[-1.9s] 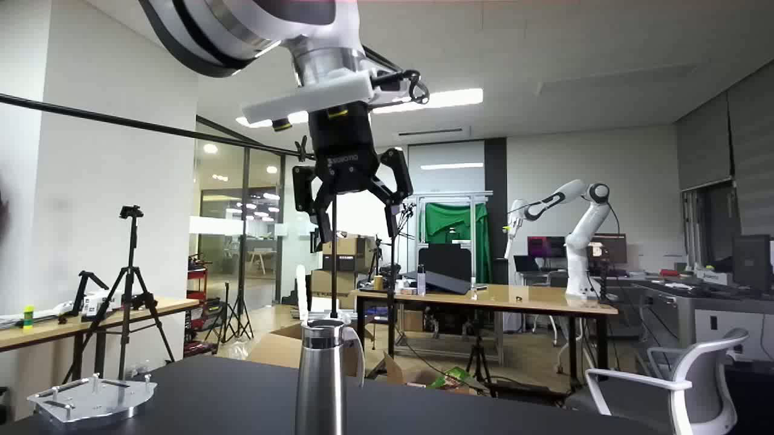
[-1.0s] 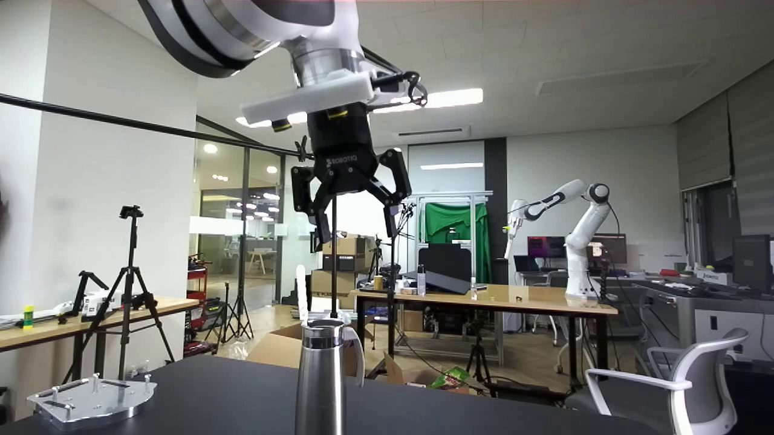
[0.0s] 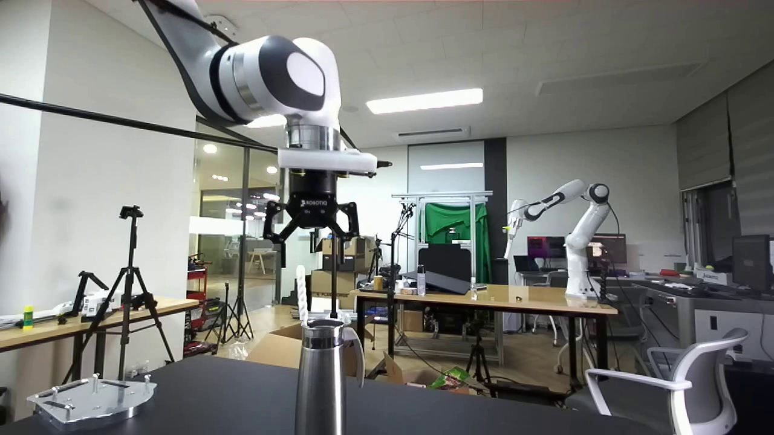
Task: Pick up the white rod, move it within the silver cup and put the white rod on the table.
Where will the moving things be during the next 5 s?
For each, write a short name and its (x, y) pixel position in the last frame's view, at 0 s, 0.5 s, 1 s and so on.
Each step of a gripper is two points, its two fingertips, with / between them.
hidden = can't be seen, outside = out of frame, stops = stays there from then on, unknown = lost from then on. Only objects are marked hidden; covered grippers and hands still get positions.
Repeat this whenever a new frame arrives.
gripper: (340, 263)/(287, 267) (351, 261)/(311, 270) (331, 262)/(292, 267) (319, 282)/(278, 286) (313, 301)/(293, 303) (316, 301)/(308, 301) (318, 285)/(310, 285) (322, 253)/(314, 253) (316, 306)/(308, 306) (323, 268)/(314, 268) (329, 249)/(321, 250)

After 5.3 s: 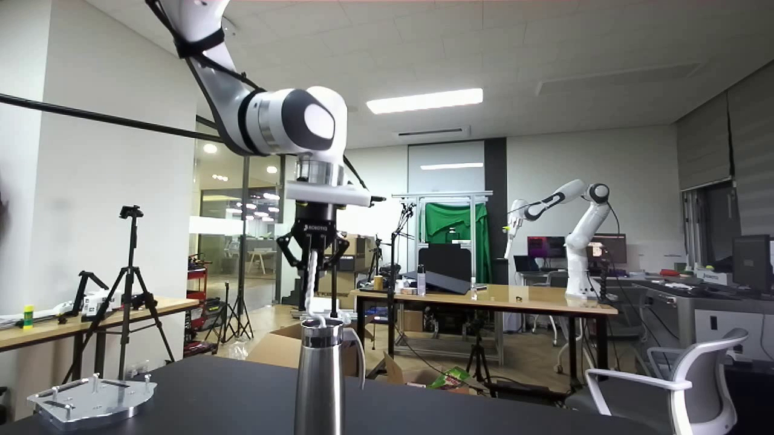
white rod with blue brush head: (312, 348) (305, 362) (312, 330) (309, 338) (302, 362) (311, 327) (312, 334) (311, 345) (310, 352) (309, 356) (311, 349)
silver cup: (323, 389) (307, 387) stops
gripper: (316, 289)/(308, 289) (305, 306)/(297, 306) (318, 265)/(310, 265) (313, 278)/(305, 278) (302, 303)/(295, 303) (317, 270)/(310, 270) (317, 285)/(309, 286) (314, 306)/(307, 307) (320, 267)/(313, 268) (316, 282)/(308, 283) (313, 304)/(305, 305)

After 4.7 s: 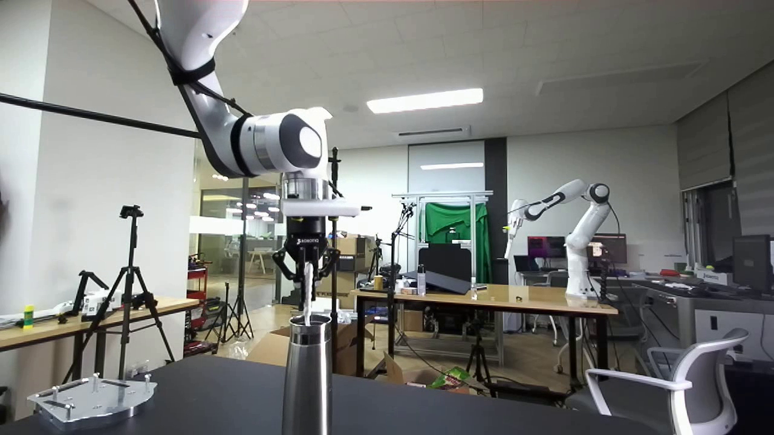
white rod with blue brush head: (308, 358) (312, 345) (317, 297) (333, 231) (387, 217) (427, 302) (440, 384) (414, 419) (410, 434) (422, 434) hidden
gripper: (312, 300)/(305, 301) (315, 298)/(307, 299) (323, 238)/(316, 239) (328, 169)/(321, 170) (392, 159)/(384, 161) (437, 234)/(427, 233) (453, 317)/(442, 312) (447, 391)/(438, 383) outside/(454, 429) outside outside

